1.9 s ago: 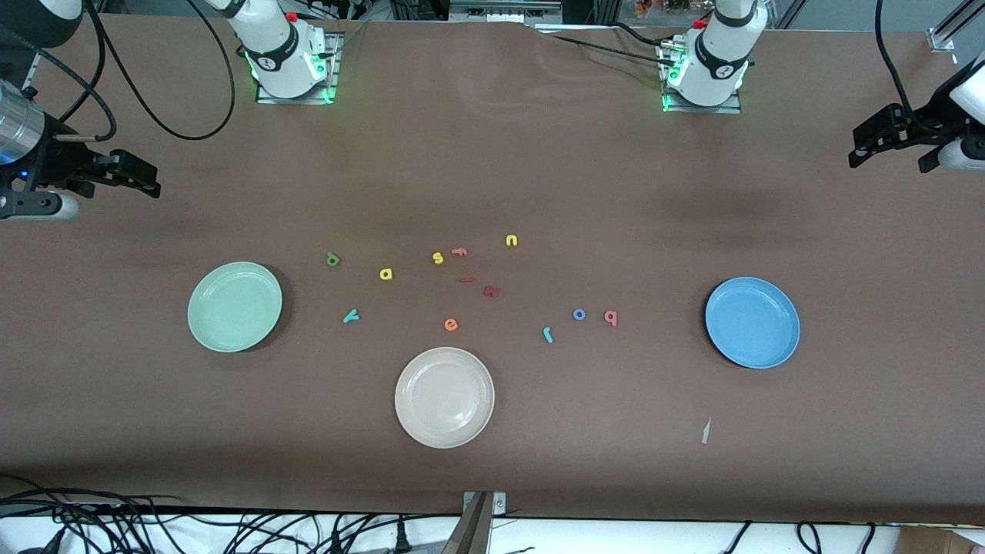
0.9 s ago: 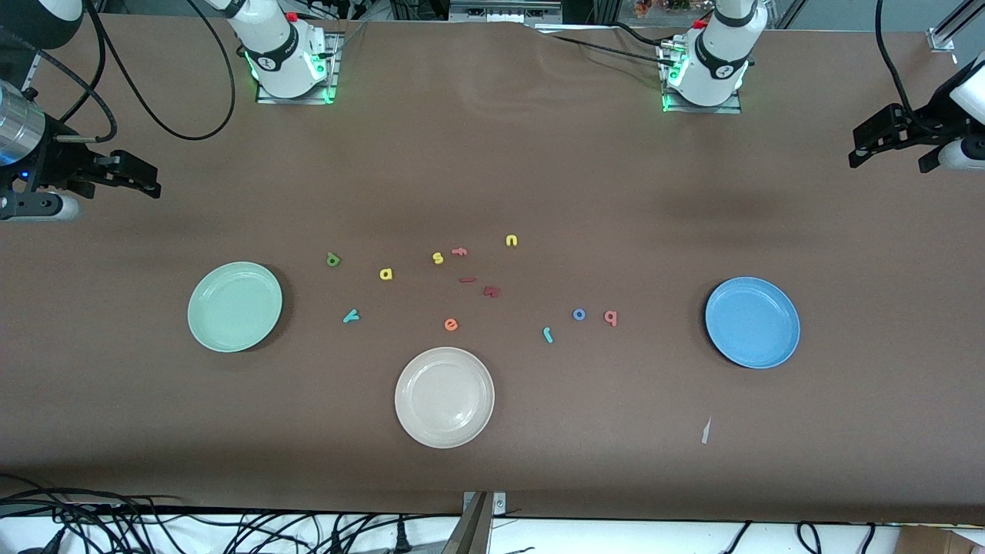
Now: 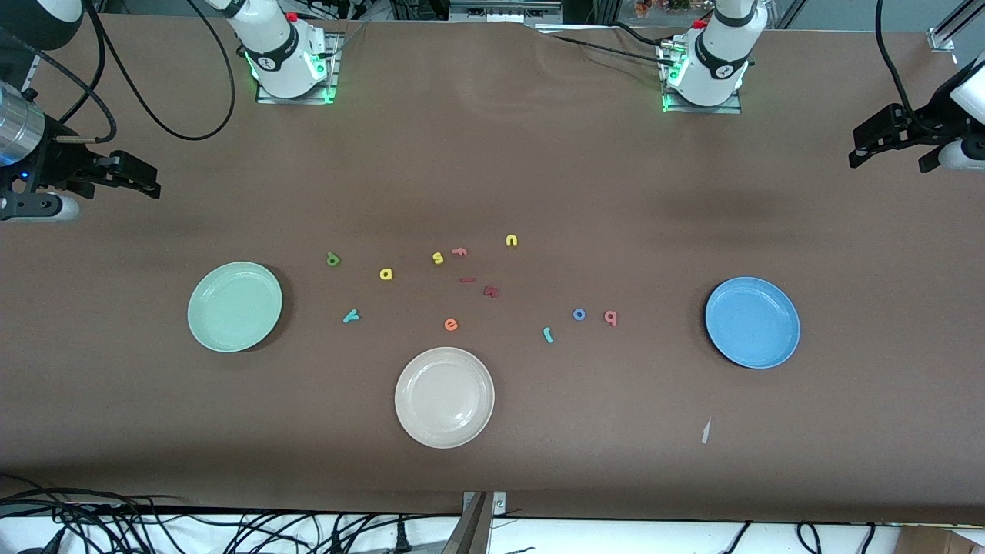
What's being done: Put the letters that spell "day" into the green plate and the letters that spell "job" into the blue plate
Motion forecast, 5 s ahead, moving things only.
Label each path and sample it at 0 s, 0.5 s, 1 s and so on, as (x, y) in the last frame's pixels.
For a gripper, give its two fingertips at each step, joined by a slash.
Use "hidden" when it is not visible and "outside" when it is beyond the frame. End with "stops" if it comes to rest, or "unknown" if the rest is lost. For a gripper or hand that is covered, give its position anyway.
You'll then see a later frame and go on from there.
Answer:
robot's right gripper: (96, 193)/(156, 193) (96, 193)/(156, 193) (93, 193)/(153, 194) (94, 194)/(153, 195) (94, 194)/(153, 195) (94, 194)/(153, 195) (94, 194)/(153, 195) (94, 195)/(153, 195) (94, 195)/(153, 195) (96, 198)/(156, 198) (113, 209)/(171, 208)

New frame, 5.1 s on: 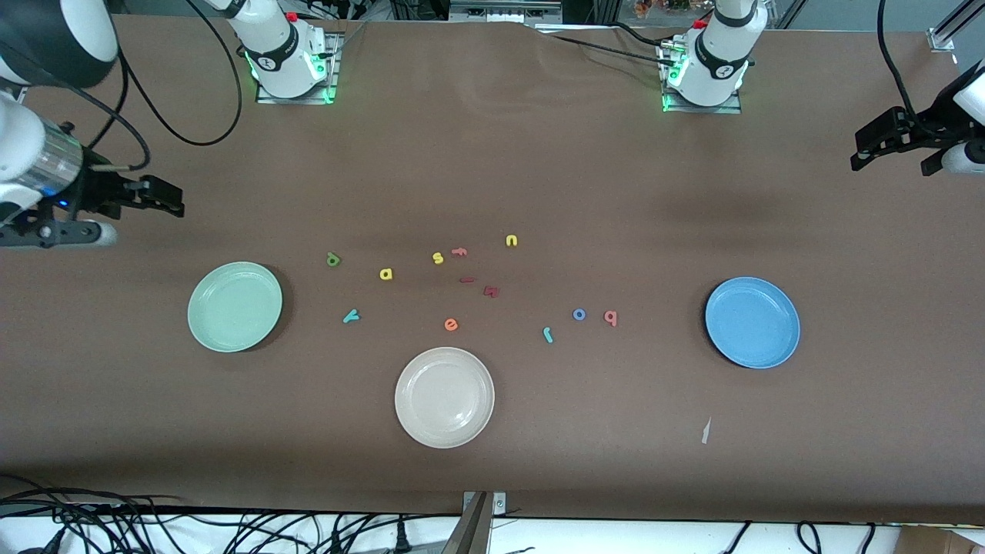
robot's left gripper: (855, 164)/(920, 169) (858, 165)/(923, 170) (858, 166)/(923, 171) (858, 166)/(923, 172) (858, 167)/(923, 172) (855, 164)/(920, 169) (849, 161)/(914, 167) (817, 195)/(879, 204) (739, 244)/(793, 258) (667, 273)/(714, 289) (620, 293)/(662, 308)
robot's right gripper: (123, 214)/(180, 212) (154, 230)/(207, 227) (192, 237)/(244, 231) (238, 253)/(285, 245) (274, 267)/(316, 258) (298, 265)/(338, 255) (307, 262)/(344, 254) (314, 261)/(347, 254) (319, 261)/(344, 256) stops

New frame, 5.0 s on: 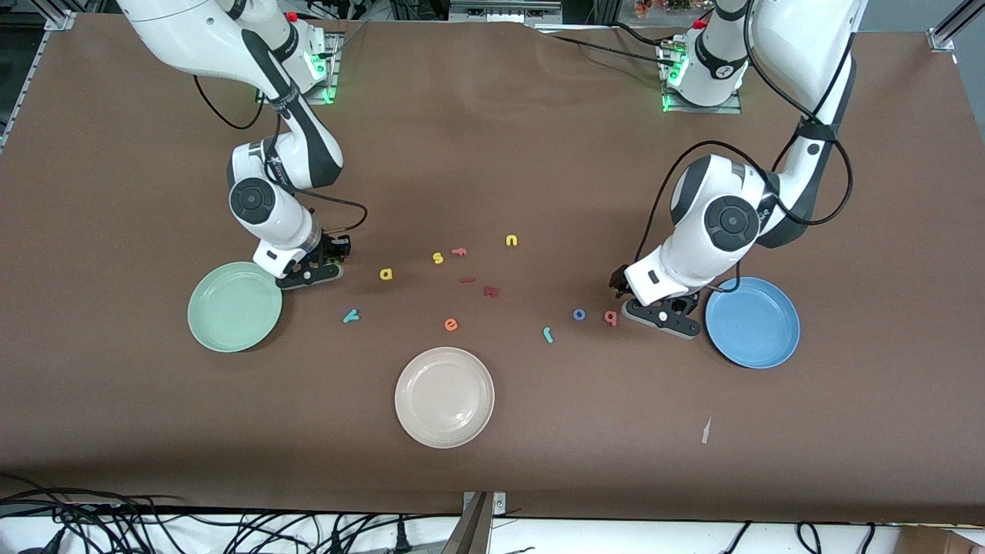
green letter d: (332, 260) (332, 260) (332, 260) hidden hidden hidden (262, 319) hidden hidden hidden (262, 319)
pink letter b: (611, 317) (611, 317) hidden hidden hidden hidden hidden (720, 320) stops
robot's left gripper: (619, 293)/(662, 308) (621, 294)/(661, 306) (597, 297)/(636, 307) (593, 303)/(628, 312) (599, 310)/(617, 314) (606, 315)/(618, 318) (690, 313)/(703, 316) (734, 300)/(747, 304) (712, 297)/(742, 308) (628, 293)/(659, 301) (572, 311)/(603, 318)
robot's right gripper: (324, 263)/(341, 259) (325, 262)/(339, 259) (326, 262)/(338, 260) (316, 266)/(329, 263) (273, 291)/(288, 288) (245, 310)/(259, 306) (239, 315)/(273, 305) (266, 310)/(307, 301) (293, 314)/(334, 303) (316, 323)/(356, 311) (324, 323)/(360, 311)

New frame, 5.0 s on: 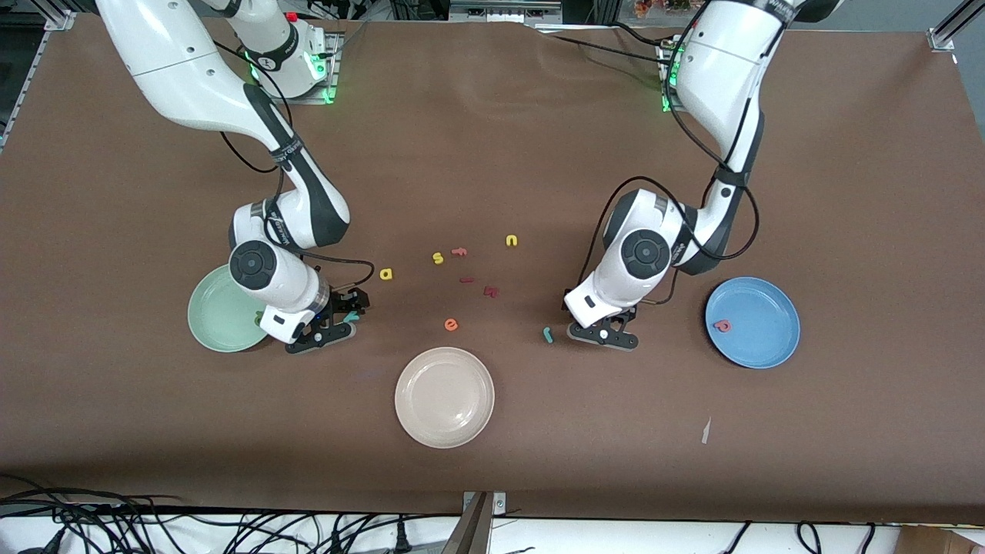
robot's left gripper: (571, 311)/(602, 319) (560, 312)/(589, 318) (564, 314)/(588, 319) (572, 318)/(586, 321) (578, 317)/(589, 320) (674, 324)/(686, 328) (735, 312)/(746, 318) (727, 308)/(758, 324) (677, 306)/(711, 320) (586, 308)/(621, 314) (546, 328)/(579, 328)

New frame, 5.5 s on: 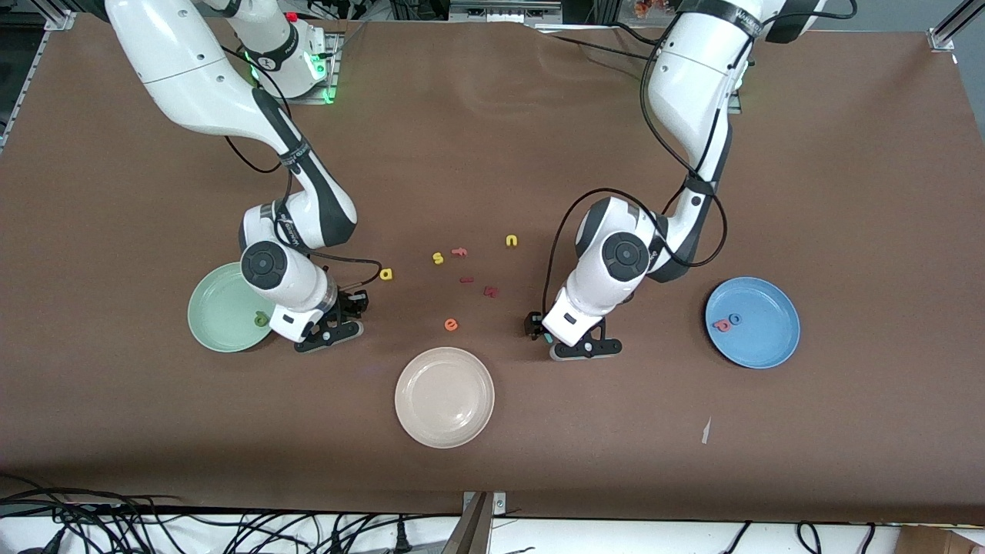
teal letter y: (351, 315) (350, 320) (349, 324) (349, 326) (348, 329) (348, 329) (341, 328) (296, 316) (270, 301) (268, 300) hidden
teal letter j: (548, 334) hidden hidden hidden (682, 339) (744, 316) (762, 316) stops
robot's left gripper: (532, 333)/(565, 331) (526, 327)/(553, 326) (537, 330)/(548, 330) (547, 331)/(553, 331) (648, 336)/(655, 337) (749, 307)/(755, 309) (759, 302)/(779, 310) (757, 287)/(801, 303) (796, 239)/(849, 256) (846, 155)/(909, 172) (828, 147)/(896, 157)
robot's right gripper: (344, 319)/(358, 315) (339, 323)/(361, 317) (339, 327)/(361, 321) (341, 329)/(359, 325) (341, 329)/(358, 326) (344, 329)/(355, 328) (339, 326)/(350, 324) (292, 314)/(303, 311) (260, 301)/(271, 297) (245, 302)/(271, 293) (290, 290)/(330, 284)

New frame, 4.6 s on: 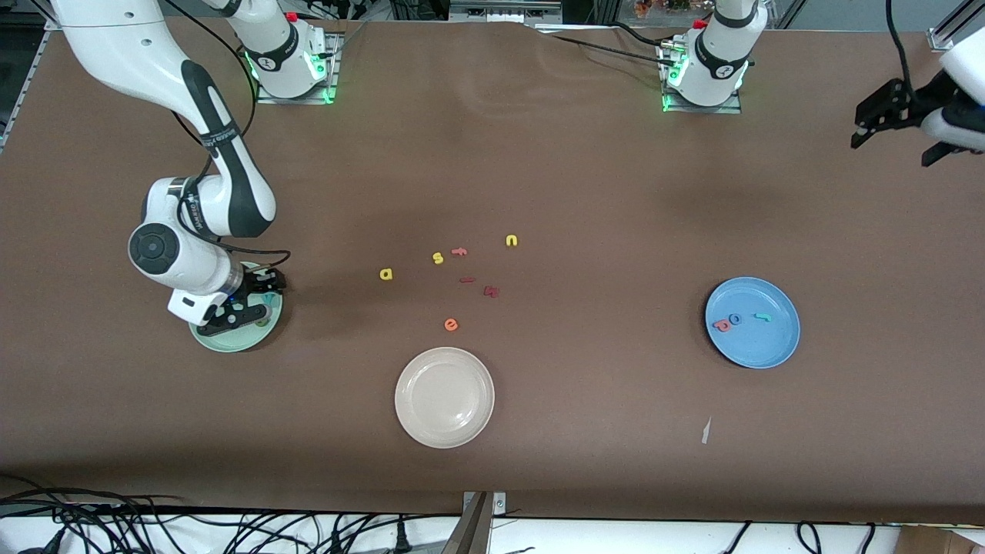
robot's left gripper: (854, 145)/(918, 162) (826, 153)/(894, 162) (820, 160)/(888, 170) (828, 160)/(896, 169) stops
robot's right gripper: (246, 301)/(277, 292) (298, 288)/(339, 282) (346, 275)/(385, 276) (365, 266)/(402, 268) (369, 270)/(399, 271) (370, 276)/(398, 276) (372, 277)/(396, 278) stops

